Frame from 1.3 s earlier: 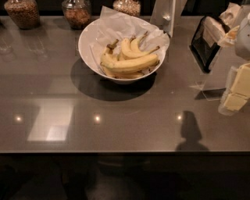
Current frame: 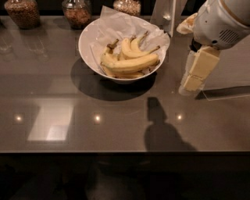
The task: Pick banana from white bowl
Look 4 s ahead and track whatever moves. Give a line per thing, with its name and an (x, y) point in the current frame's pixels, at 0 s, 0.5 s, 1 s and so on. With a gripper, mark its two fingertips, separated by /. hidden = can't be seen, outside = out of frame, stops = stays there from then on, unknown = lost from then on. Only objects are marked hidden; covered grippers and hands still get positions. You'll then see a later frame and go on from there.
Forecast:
long yellow banana: (132, 64) (132, 64) (132, 64) (132, 64) (132, 64) (132, 64) (132, 64) (132, 63) (138, 60)
robot gripper: (185, 93)/(178, 30) (166, 85)/(159, 28) (152, 78)/(145, 34) (141, 74)/(135, 43) (134, 72)/(129, 52) (130, 75)/(126, 58) (128, 74)/(125, 60) (129, 72)/(126, 59) (136, 69)/(133, 54)

